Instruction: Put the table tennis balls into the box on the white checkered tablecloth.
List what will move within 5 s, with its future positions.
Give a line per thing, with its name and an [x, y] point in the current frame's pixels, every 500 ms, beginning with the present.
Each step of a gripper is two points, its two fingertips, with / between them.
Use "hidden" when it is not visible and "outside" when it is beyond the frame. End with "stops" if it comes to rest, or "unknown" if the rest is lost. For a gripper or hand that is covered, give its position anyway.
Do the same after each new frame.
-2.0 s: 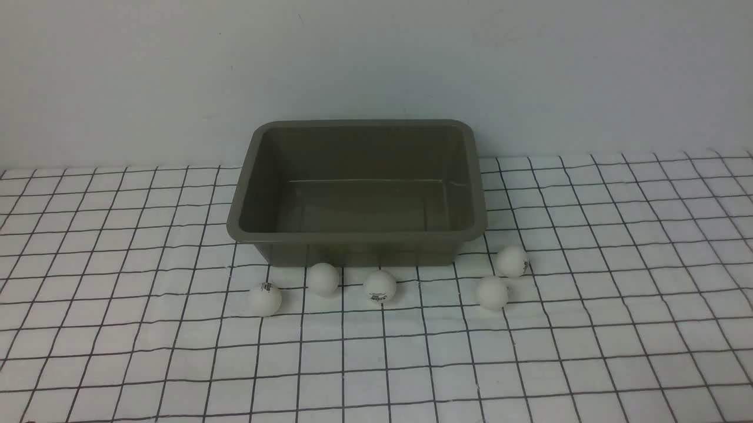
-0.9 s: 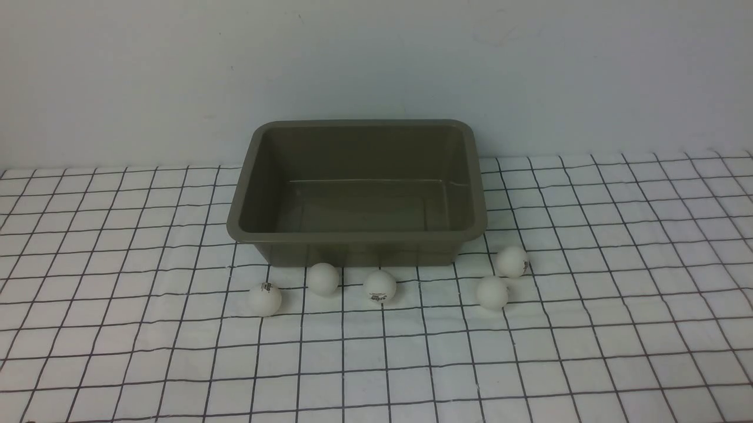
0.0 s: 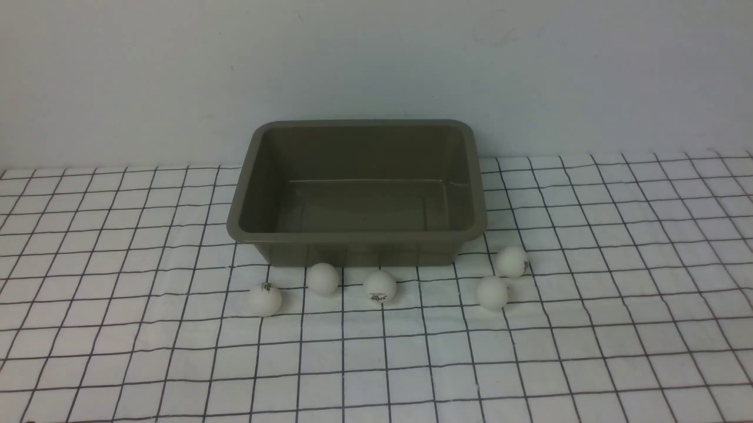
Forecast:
white table tennis ball: [511, 261] [511, 261] [511, 261] [511, 261] [511, 261] [511, 261] [511, 261] [511, 261] [511, 261] [515, 254] [535, 219]
robot's left gripper: outside outside outside outside/[32, 380] outside/[16, 346] [22, 320]/[87, 338] [118, 327]/[166, 350] stops
robot's right gripper: outside outside outside outside outside [701, 329]/outside [617, 266]/[653, 236] [545, 232]/[577, 218] [503, 254]/[533, 239] [498, 263]/[528, 247] [522, 236]/[542, 223]

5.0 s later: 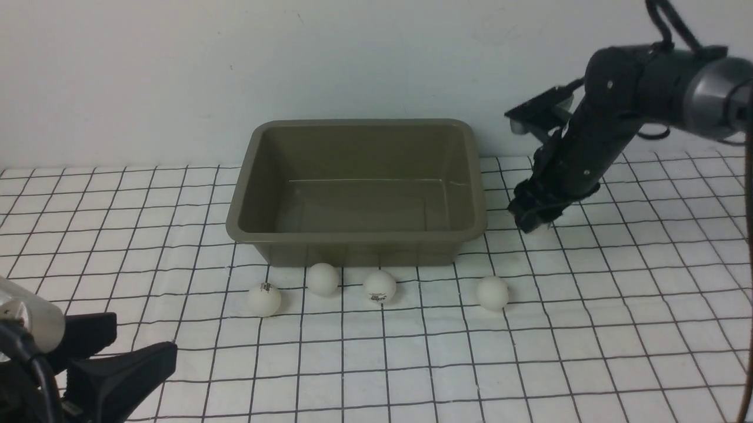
white table tennis ball: [535, 219] [427, 195] [432, 231] [433, 214] [435, 197] [437, 189] [437, 193] [433, 204] [434, 209] [431, 205] [429, 203]
white table tennis ball: [492, 293] [492, 293] [492, 293] hidden hidden hidden hidden hidden hidden [428, 237] [392, 243]
robot's right gripper: [522, 236]/[542, 223] [422, 201]/[439, 189] [529, 125]/[563, 102] [514, 277]/[551, 258] [478, 302]/[511, 277] [474, 300]/[501, 282] [522, 272]/[544, 253] [458, 204]/[481, 184] [417, 175]/[440, 159] [409, 153]/[439, 135] [486, 124]/[520, 112]

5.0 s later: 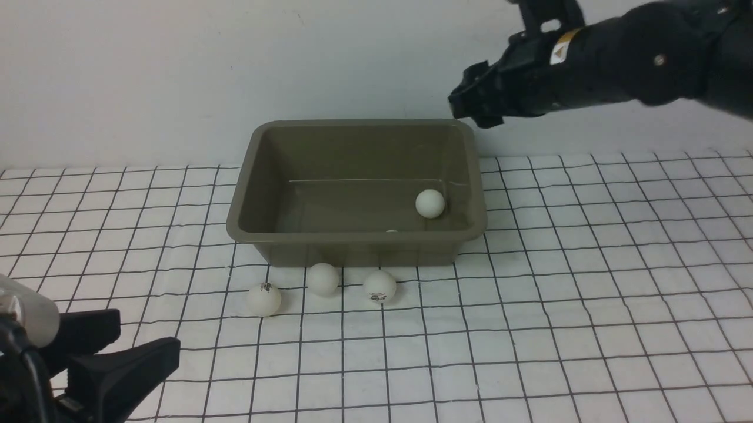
white table tennis ball: [392, 243] [360, 239] [328, 240] hidden hidden hidden hidden hidden hidden hidden hidden
white table tennis ball: [265, 300] [265, 300] [265, 300] [265, 300] [265, 300] [265, 300] [265, 300] [265, 300] [265, 300] hidden [272, 200]
robot's left gripper: [123, 323]/[171, 349] [124, 324]/[171, 349] [128, 332]/[175, 358] [125, 331]/[172, 357] [157, 333]/[197, 349] [158, 281]/[196, 297] [199, 268]/[232, 276] [235, 281]/[266, 292] [248, 280]/[277, 290] [268, 277]/[287, 285] [270, 190]/[289, 201]
robot's right gripper: [486, 124]/[520, 112] [404, 270]/[431, 251] [372, 282]/[403, 264] [446, 166]/[482, 140] [664, 19]/outside [661, 49]/[722, 8] stops

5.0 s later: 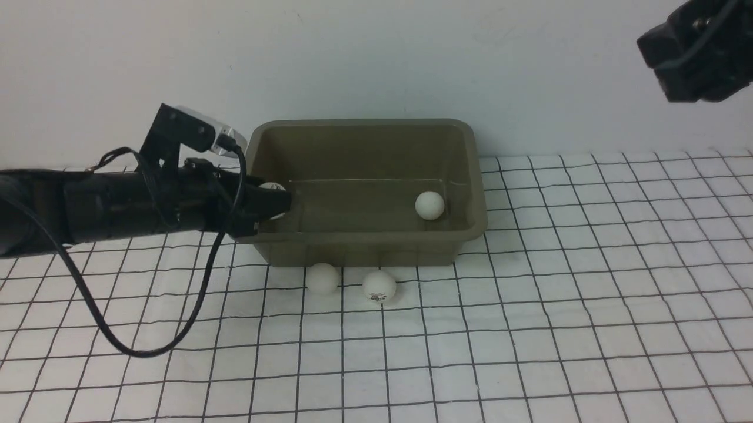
white table tennis ball: hidden hidden hidden hidden hidden hidden hidden hidden [308, 236] [319, 235] [325, 235]
white table tennis ball: [272, 200] [289, 204] [290, 191] [291, 185] [292, 180] [293, 177] stops
white table tennis ball: [322, 278] [322, 278] [322, 278] [322, 278] [322, 278] [322, 278] [322, 278] [321, 278] [324, 286] [332, 294] [329, 290]
robot's left gripper: [270, 190]/[289, 201] [265, 133]/[290, 147] [274, 154]/[286, 164] [307, 262]/[313, 266] [286, 291]/[308, 305] [293, 276]/[338, 296] [314, 267]/[356, 280] [319, 260]/[345, 268] [325, 312]/[352, 322] [314, 271]/[343, 280] [325, 287]/[353, 298]

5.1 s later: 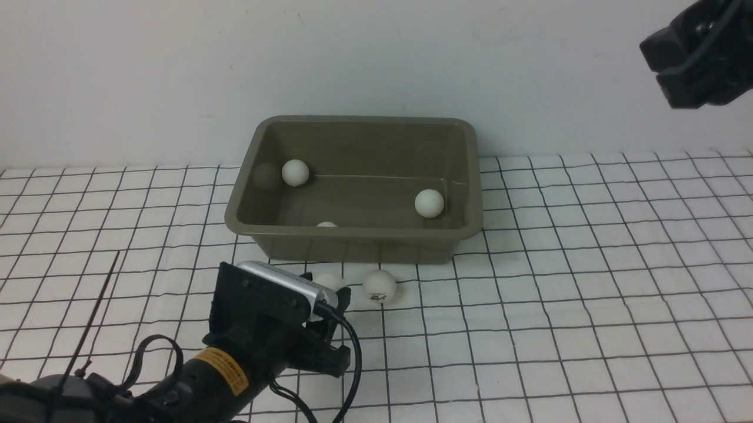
white table tennis ball: [328, 289] [328, 313] [344, 275] [356, 231] hidden hidden hidden [354, 220] hidden hidden [354, 220]
robot's left gripper: [324, 302]/[351, 313] [324, 333]/[351, 344] [339, 196]/[367, 212] [349, 157]/[371, 171] [371, 119]/[403, 135] [411, 264]/[422, 270] [465, 331]/[476, 339] [469, 333]/[480, 341] [358, 198]/[370, 208] [324, 221]/[335, 232] [303, 242]/[313, 254]
robot's right gripper: [657, 51]/[714, 12] [657, 51]/[714, 11] [655, 52]/[711, 14] [654, 53]/[710, 14] [654, 53]/[710, 14] [648, 58]/[703, 20] stops

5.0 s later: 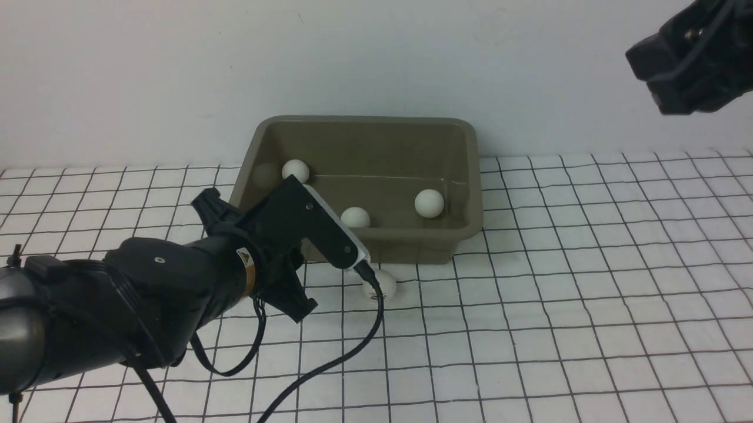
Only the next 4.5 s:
robot's left gripper: [303, 242]/[313, 254] [315, 243]/[327, 253] [267, 211]/[280, 222] [234, 277]/[245, 289] [333, 262]/[353, 277] [377, 262]/[408, 288] [375, 280]/[404, 304] [374, 276]/[401, 299] [386, 280]/[413, 301] [394, 289]/[414, 304]

